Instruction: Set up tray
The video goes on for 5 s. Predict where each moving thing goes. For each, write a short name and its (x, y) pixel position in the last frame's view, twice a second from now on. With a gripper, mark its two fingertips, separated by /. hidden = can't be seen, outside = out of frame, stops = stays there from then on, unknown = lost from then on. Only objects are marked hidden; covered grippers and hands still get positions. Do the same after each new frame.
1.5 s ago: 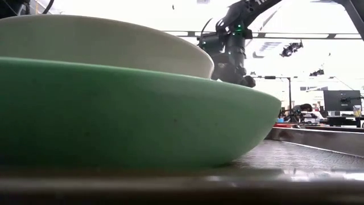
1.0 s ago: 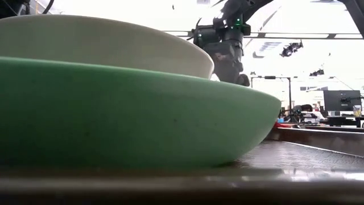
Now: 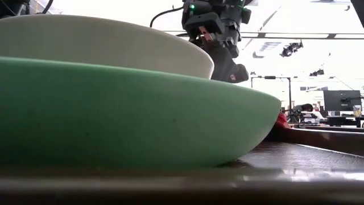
red folded napkin: (250, 113) (260, 112) (269, 110) (279, 109) (290, 112) (301, 115) (301, 115) (302, 117) (305, 120) (307, 122) (318, 123)
robot's left gripper: (74, 66)/(72, 64) (73, 66)/(70, 63) (73, 66)/(70, 63) (72, 65)/(69, 63) (71, 65)/(68, 63) (71, 65)/(68, 63) (70, 65)/(67, 62) (70, 65)/(67, 62) (69, 64)/(65, 62) stops
robot's right gripper: (210, 90)/(210, 90) (210, 90)/(210, 90) (226, 90)/(226, 90) (231, 85)/(231, 85) (239, 82)/(239, 82) (244, 92)/(244, 92) (243, 92)/(243, 92) (243, 93)/(243, 93) (245, 96)/(245, 96) (244, 97)/(244, 97) (260, 99)/(260, 99)

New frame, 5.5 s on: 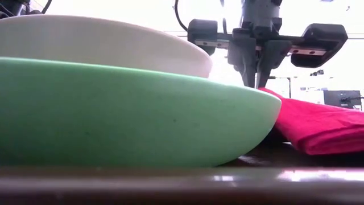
red folded napkin: (308, 124) (311, 125) (308, 132) (306, 138) (305, 142) (304, 142) (300, 145) (300, 148) stops
robot's left gripper: (68, 64)/(64, 61) (68, 64)/(64, 61) (66, 63)/(62, 61) (64, 62)/(59, 59) (64, 62)/(59, 60) (64, 62)/(59, 60) (63, 62)/(59, 60) (62, 62)/(57, 59) (62, 62)/(57, 59) (62, 61)/(57, 59) (58, 60)/(53, 57)
robot's right gripper: (249, 99)/(249, 99) (251, 100)/(251, 100) (249, 120)/(249, 120) (243, 121)/(243, 121) (239, 119)/(239, 119) (240, 119)/(240, 119) (233, 116)/(233, 116) (226, 117)/(238, 119) (220, 117)/(242, 120) (223, 112)/(246, 115) (238, 80)/(259, 82)

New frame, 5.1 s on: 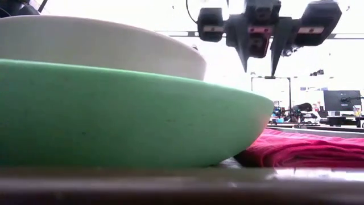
robot's right gripper: (244, 71)/(265, 73) (277, 45)/(297, 46) (307, 52)/(326, 50) (348, 47)/outside outside outside outside outside outside outside outside

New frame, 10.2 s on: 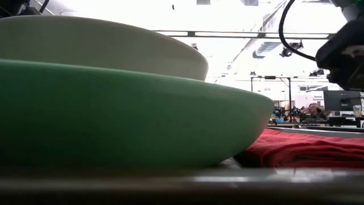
light blue utensil: hidden (354, 100) (316, 63) (296, 56) (277, 50) (284, 46) (303, 41) (303, 51) (298, 65) (293, 80) (301, 93)
robot's left gripper: (62, 62)/(58, 59) (62, 62)/(58, 59) (63, 62)/(58, 59) (63, 62)/(58, 59) (63, 62)/(58, 59) (61, 65)/(56, 63) (59, 69)/(54, 67) (59, 70)/(54, 68) (61, 71)/(57, 69) stops
robot's right gripper: outside (360, 94)/(361, 94) (282, 79)/(282, 79) (268, 71)/(268, 71) (246, 71)/(246, 71) (255, 69)/(255, 69) (261, 64)/(261, 64) (255, 78)/(255, 78) (254, 83)/(254, 83) (253, 101)/(253, 101) (257, 110)/(257, 110)

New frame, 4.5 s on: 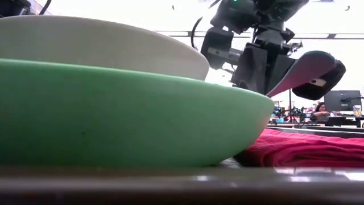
light blue utensil: (293, 80) (301, 93) (299, 104) (307, 121) (307, 139) (308, 146) stops
robot's right gripper: (253, 101)/(253, 101) (257, 110)/(257, 110) (256, 116)/(256, 116) (260, 127)/(260, 127) (260, 139)/(260, 139) (254, 135)/(254, 135) (264, 140)/(264, 140) (262, 141)/(262, 141) (264, 140)/(264, 140) (263, 140)/(265, 141) (258, 140)/(266, 143)

